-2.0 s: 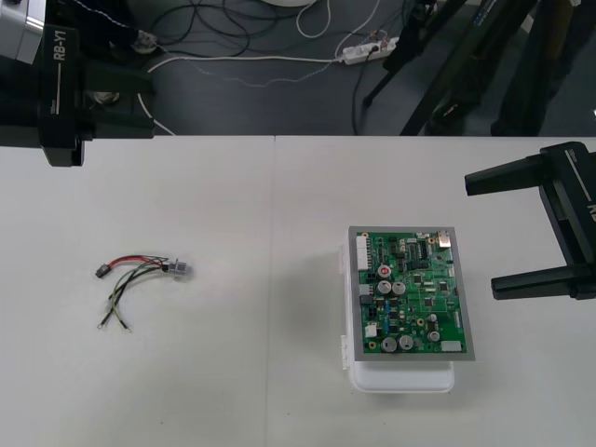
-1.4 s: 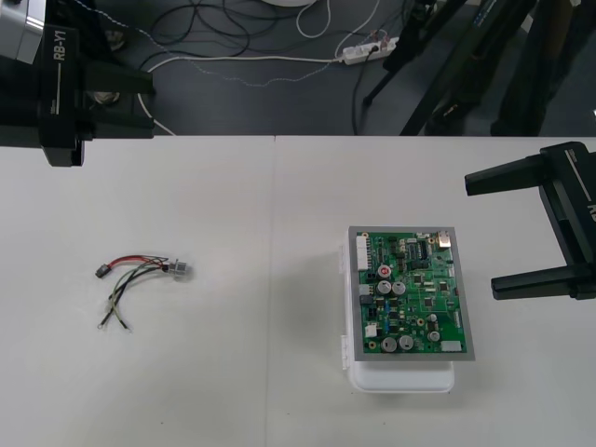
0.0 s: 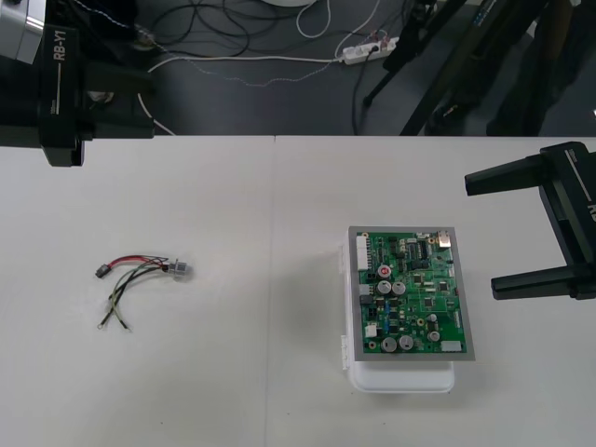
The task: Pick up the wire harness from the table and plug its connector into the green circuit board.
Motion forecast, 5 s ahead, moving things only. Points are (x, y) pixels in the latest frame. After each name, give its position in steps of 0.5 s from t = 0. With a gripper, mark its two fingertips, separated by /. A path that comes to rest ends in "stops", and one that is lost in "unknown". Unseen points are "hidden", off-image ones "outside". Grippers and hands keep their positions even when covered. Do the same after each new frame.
robot's left gripper: (155, 125)/(154, 89) (155, 125)/(154, 89) (155, 125)/(154, 89) (155, 125)/(154, 89) (166, 161)/(167, 128) (151, 167)/(152, 132) (142, 208)/(156, 177) (156, 200)/(180, 192) (156, 219)/(179, 226) (152, 225)/(167, 244) (169, 206)/(188, 249)
robot's right gripper: (490, 284)/(467, 191) (490, 284)/(467, 191) (490, 284)/(467, 191) (490, 284)/(467, 191) (497, 277)/(471, 191) (581, 264)/(539, 162) outside/(588, 144) outside/(594, 161) outside outside outside/(586, 167)

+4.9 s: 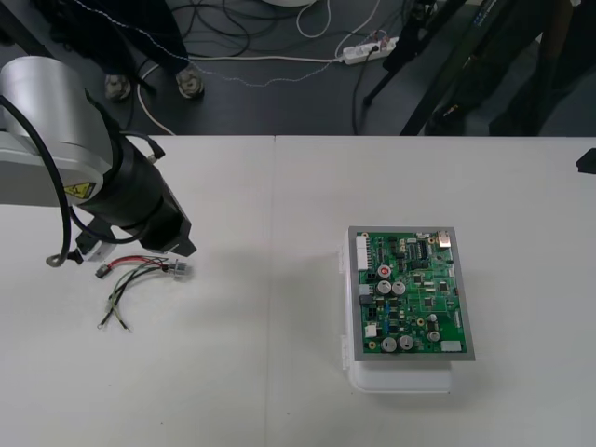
wire harness: (142, 279) (142, 279) (141, 280) (141, 281) (138, 281) (137, 281) (136, 281) (136, 281) (136, 281) (148, 270) (166, 250)
robot's left gripper: (166, 210)/(189, 250) (174, 200)/(181, 248) (166, 208)/(167, 255) (168, 225)/(169, 269) (170, 245)/(170, 288) (174, 258)/(173, 300) (181, 259)/(180, 295) (177, 254)/(177, 291) (177, 263)/(177, 280) (180, 255)/(181, 271) (202, 219)/(209, 233)
robot's right gripper: outside/(588, 166) outside/(587, 164) outside outside/(590, 157) outside/(568, 168) outside/(567, 169) (594, 280)/(562, 172) (593, 281)/(562, 172) (589, 284)/(557, 175) stops

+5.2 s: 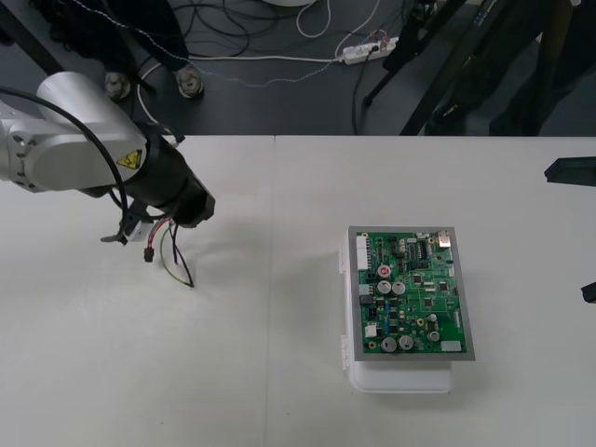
wire harness: (173, 240) (169, 190) (173, 128) (188, 74) (223, 53) (243, 74) (285, 139) (318, 187) (340, 234) (346, 260) (342, 256)
robot's left gripper: (200, 204)/(209, 216) (183, 146)/(197, 151) (171, 100)/(182, 89) (164, 58)/(169, 29) (211, 61)/(214, 34) (216, 121)/(219, 98) (259, 199)/(265, 181) (287, 247)/(297, 234) (299, 325)/(316, 311) (299, 363)/(316, 358) (288, 348)/(307, 342)
robot's right gripper: (589, 284)/(556, 176) (589, 284)/(556, 176) (593, 284)/(559, 175) (594, 284)/(560, 174) (594, 285)/(560, 175) (594, 299)/(557, 189) outside/(554, 200) outside/(552, 201) (570, 286)/(515, 170) (537, 210)/(485, 118) (510, 168)/(461, 95)

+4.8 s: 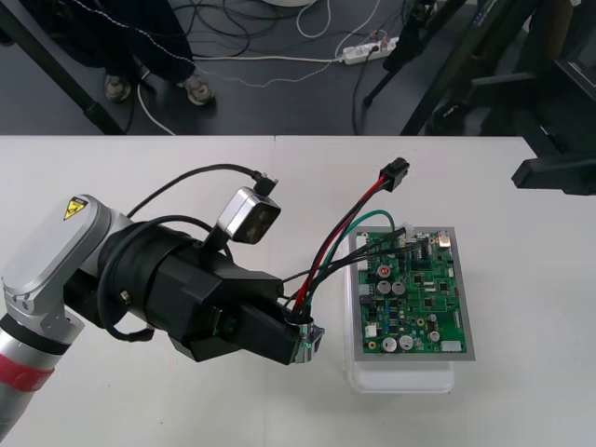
wire harness: (343, 256) (341, 257) (340, 258) (340, 258) (340, 258) (340, 258) (340, 258) (340, 258) (338, 257) (337, 255) (331, 237)
robot's left gripper: (292, 352)/(310, 346) (289, 349)/(307, 343) (289, 350)/(307, 344) (289, 350)/(307, 345) (289, 350)/(307, 345) (289, 351)/(307, 345) (289, 350)/(307, 345) (289, 350)/(307, 345) (289, 350)/(307, 345) (289, 350)/(307, 345) (263, 343)/(315, 327)
robot's right gripper: (519, 170)/(472, 95) (513, 152)/(470, 91) (517, 146)/(476, 89) (481, 157)/(437, 96) (445, 180)/(393, 108) (431, 200)/(366, 128) (421, 215)/(351, 138) (420, 218)/(349, 141) (386, 181)/(377, 172) stops

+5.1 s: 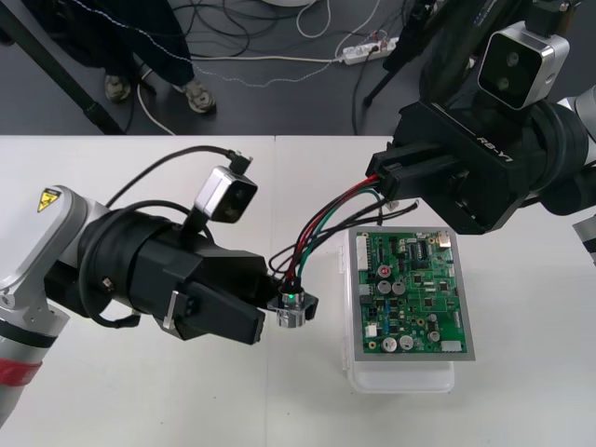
wire harness: (330, 233) (325, 223) (331, 222) (349, 267) (359, 242) (360, 211) (357, 224) (353, 232) stops
robot's left gripper: (257, 329)/(309, 314) (242, 299)/(285, 264) (217, 220)/(240, 183) (216, 186)/(230, 134) (254, 145)/(252, 95) (312, 149)/(293, 97) (355, 222)/(338, 141) (353, 238)/(342, 153) (363, 256)/(355, 166) (358, 251)/(351, 169) (357, 227)/(354, 184)
robot's right gripper: (385, 183)/(376, 173) (385, 183)/(376, 173) (385, 183)/(376, 174) (405, 226)/(395, 215) (403, 198)/(398, 186) (388, 180)/(385, 169) (382, 194)/(380, 182) (370, 202)/(369, 189) stops

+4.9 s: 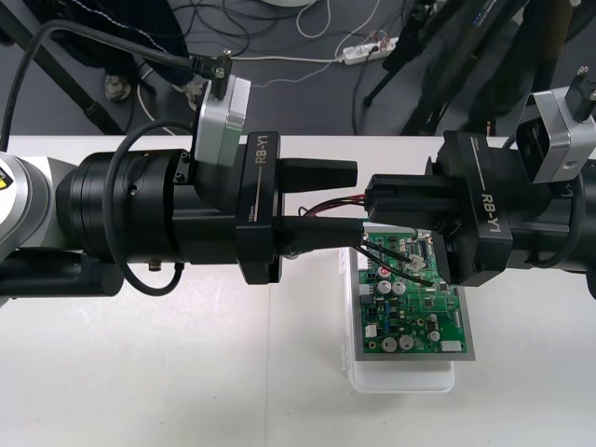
wire harness: (352, 232) (352, 232) (352, 232) (352, 231) (351, 232) (350, 233) (348, 234) (337, 227) (300, 216) (272, 246) (270, 271)
robot's left gripper: (357, 229)/(354, 183) (358, 223)/(355, 185) (360, 219)/(357, 185) (360, 218)/(358, 184) (360, 218)/(358, 184) (359, 202)/(359, 200) (359, 202)/(359, 200) (358, 201)/(358, 199) (305, 192)/(305, 190) (264, 226)/(264, 224) (263, 258)/(263, 256)
robot's right gripper: (370, 203)/(369, 191) (370, 203)/(369, 191) (370, 203)/(369, 191) (370, 203)/(369, 191) (369, 201)/(369, 189) (370, 199)/(369, 187) (371, 213)/(368, 174) (372, 252)/(366, 146) (395, 292)/(380, 193) (498, 340)/(462, 256) (515, 292)/(496, 219)

